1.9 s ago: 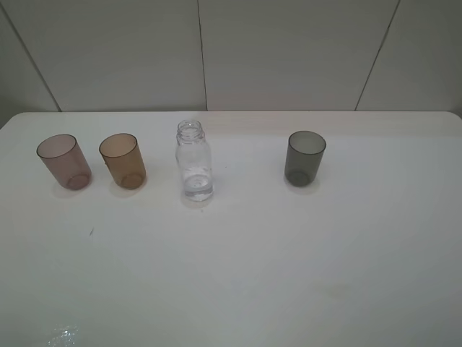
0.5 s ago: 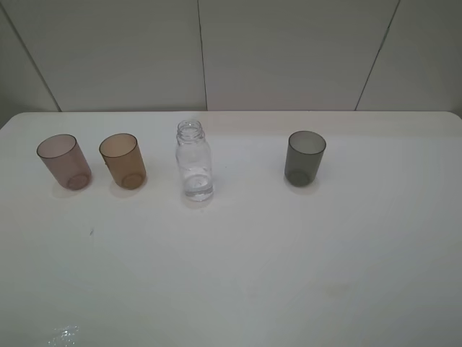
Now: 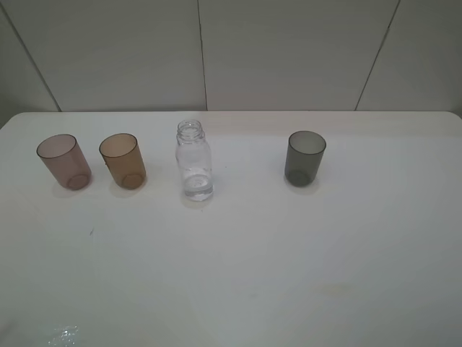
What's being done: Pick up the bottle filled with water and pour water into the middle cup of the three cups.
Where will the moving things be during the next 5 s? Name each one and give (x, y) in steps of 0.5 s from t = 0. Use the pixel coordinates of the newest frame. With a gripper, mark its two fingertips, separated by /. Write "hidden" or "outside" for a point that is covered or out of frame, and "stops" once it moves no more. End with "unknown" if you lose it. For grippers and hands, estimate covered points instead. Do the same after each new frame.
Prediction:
black robot gripper: outside (45, 149)/(85, 171) (77, 159)/(129, 182) (109, 170)/(172, 191) (130, 160)/(186, 176) (147, 171)/(199, 189) (156, 166)/(205, 182) (165, 161)/(212, 175) (172, 157)/(217, 169) stops

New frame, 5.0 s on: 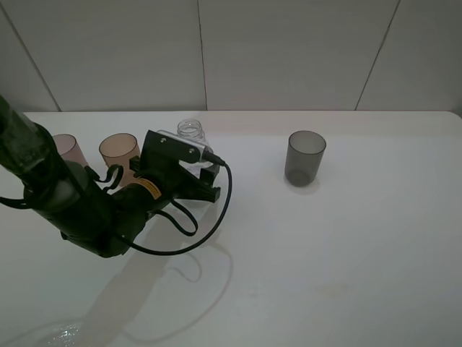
clear plastic bottle: (194, 161) (194, 161) (197, 161) (199, 155) (198, 132) (185, 118) (160, 109) (119, 100) (78, 105) (54, 93) (38, 86)
black robot gripper: (172, 153)/(218, 166) (178, 151)/(224, 164) (182, 153)/(221, 163) (185, 148)/(219, 158) (185, 127)/(220, 140) (175, 111)/(211, 131) (150, 97)/(185, 123) (105, 83)/(138, 108) (66, 82)/(99, 108) (44, 72)/(74, 99) (35, 68)/(65, 100)

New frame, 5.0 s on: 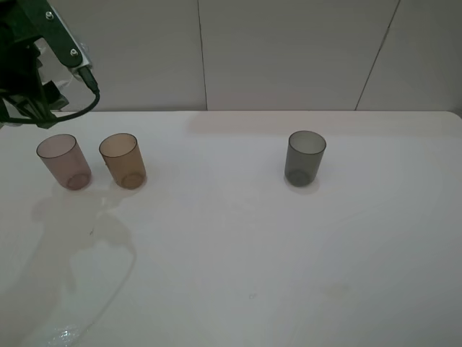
clear plastic bottle: (38, 86) (44, 86) (38, 73) (37, 79) (36, 85) (35, 91) (15, 109) (1, 124) (1, 130) (3, 132) (12, 131)
black robot gripper: (35, 68)/(65, 100) (51, 67)/(74, 102) (48, 53)/(72, 87) (46, 59)/(72, 93) (45, 65)/(71, 99) (43, 71)/(71, 105) (17, 90)/(42, 124) (0, 106)/(22, 141) (0, 114)/(15, 150) (7, 116)/(20, 154) (20, 114)/(30, 152)

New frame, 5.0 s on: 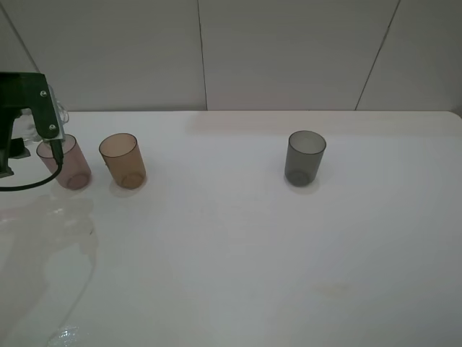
clear plastic bottle: (12, 131) (18, 130) (32, 128) (42, 126) (46, 123) (44, 118) (45, 117) (45, 112) (49, 107) (47, 103) (52, 101)
black robot gripper: (20, 114)/(30, 152) (27, 112)/(33, 151) (42, 109)/(46, 146) (54, 107)/(55, 142) (60, 104)/(59, 138) (59, 100)/(56, 134) (60, 99)/(57, 134) (61, 96)/(55, 130) (66, 93)/(58, 126) (64, 90)/(54, 123) (68, 88)/(57, 121)

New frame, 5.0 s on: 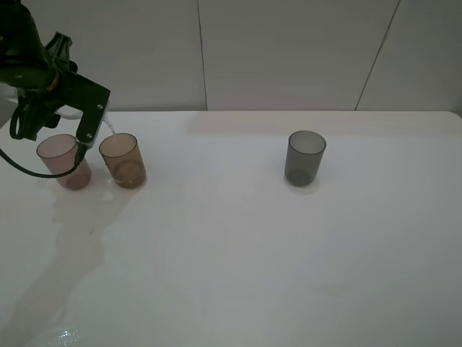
clear plastic bottle: (53, 100) (49, 101) (49, 99) (55, 102) (53, 111) (99, 98) (179, 72) (215, 98) (239, 133) (231, 148) (226, 153)
black robot gripper: (69, 88)/(58, 121) (65, 89)/(52, 122) (66, 86)/(52, 119) (72, 91)/(56, 123) (70, 100)/(54, 132) (108, 88)/(108, 118) (172, 61)/(200, 89) (205, 90)/(238, 111) (227, 127)/(261, 140) (220, 143)/(256, 157) (211, 129)/(255, 145)

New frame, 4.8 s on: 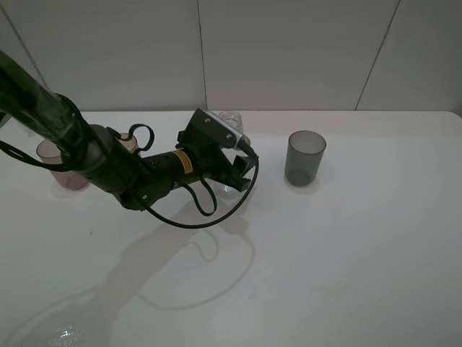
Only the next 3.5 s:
black robot gripper: (217, 147)/(255, 161) (202, 103)/(256, 121) outside outside outside outside outside outside

